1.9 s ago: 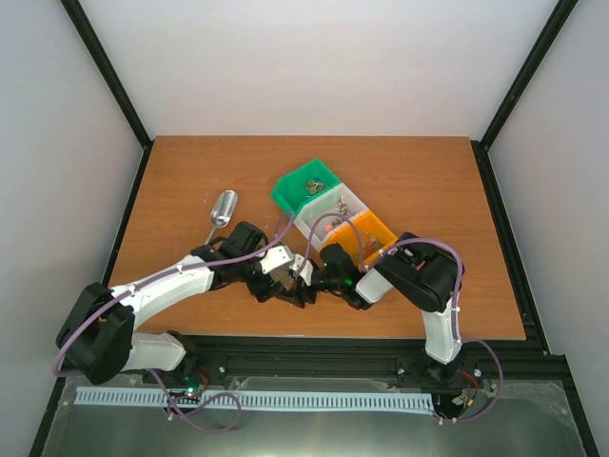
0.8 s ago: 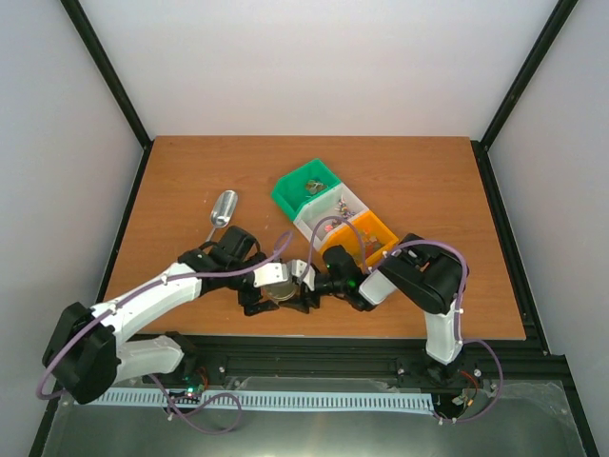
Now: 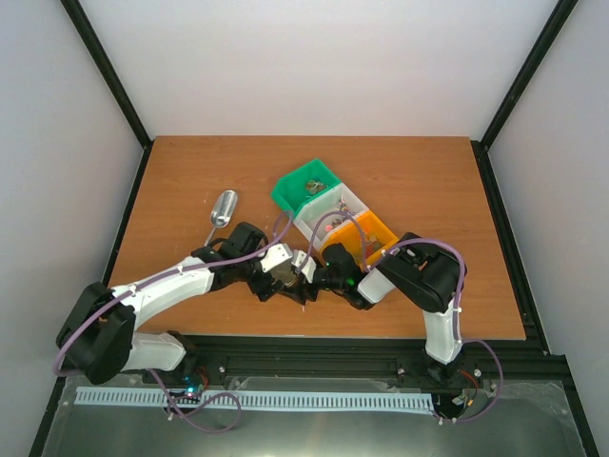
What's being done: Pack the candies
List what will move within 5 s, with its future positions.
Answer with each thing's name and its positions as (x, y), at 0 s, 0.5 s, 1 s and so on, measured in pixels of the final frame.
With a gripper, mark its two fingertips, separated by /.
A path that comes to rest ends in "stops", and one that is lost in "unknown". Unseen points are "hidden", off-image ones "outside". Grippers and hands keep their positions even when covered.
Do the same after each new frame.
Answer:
glass jar with gold lid: (285, 273) (285, 276) (284, 283) (283, 292) (283, 283) (284, 276) (285, 276) (286, 279) (286, 275) stops
robot's left gripper: (270, 261)/(286, 289) (272, 260)/(287, 290) (279, 268)/(286, 297) (283, 277)/(279, 309) (276, 272)/(282, 305) (273, 263)/(288, 292) (276, 265)/(287, 291) (281, 272)/(281, 302) (276, 262)/(286, 293) (274, 259)/(291, 286) (278, 263)/(290, 289)
robot's right gripper: (278, 291)/(286, 266) (279, 293)/(286, 268) (281, 300)/(286, 274) (283, 311)/(284, 284) (282, 305)/(286, 278) (279, 294)/(287, 269) (280, 295)/(288, 269) (283, 306)/(286, 278) (281, 301)/(287, 275) (278, 291)/(288, 267) (280, 296)/(288, 270)

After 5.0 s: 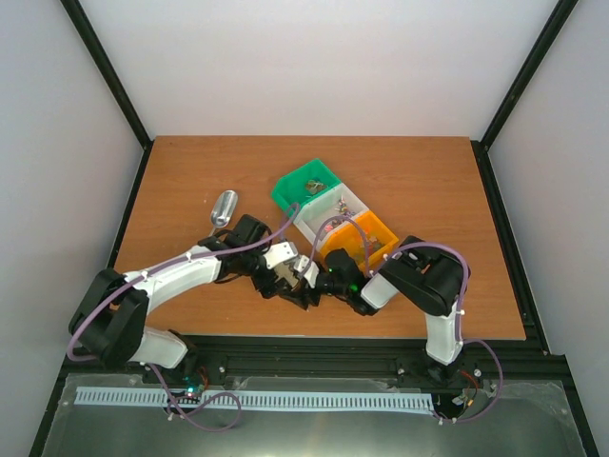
glass jar with gold lid: (287, 273) (285, 287) (286, 276) (287, 268) (288, 268) (288, 278) (287, 281) (286, 282) (286, 283) stops
robot's left gripper: (279, 263)/(290, 289) (282, 271)/(281, 303) (273, 263)/(285, 292) (273, 258)/(290, 284) (278, 259)/(290, 283) (280, 265)/(285, 294) (282, 266)/(287, 298) (282, 266)/(287, 297) (282, 268)/(285, 298) (283, 275)/(279, 304) (267, 255)/(271, 288)
robot's right gripper: (280, 296)/(288, 270) (282, 306)/(284, 279) (280, 295)/(287, 270) (280, 289)/(290, 264) (281, 288)/(291, 264) (285, 297)/(291, 271) (284, 301)/(289, 275) (284, 301)/(289, 275) (284, 302)/(289, 275) (288, 309)/(289, 282) (290, 302)/(293, 275)

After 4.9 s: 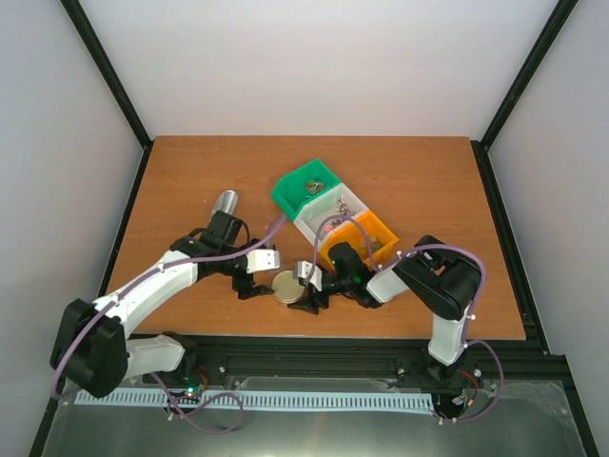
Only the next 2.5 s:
robot's left gripper: (271, 259)/(273, 292) (252, 243)/(267, 274) (244, 237)/(261, 268) (246, 199)/(270, 224) (207, 178)/(234, 181) (180, 196)/(211, 197)
robot's right gripper: (289, 305)/(291, 278) (291, 297)/(297, 266) (296, 292)/(303, 260) (304, 237)/(319, 201) (369, 184)/(398, 161) (421, 197)/(455, 192)

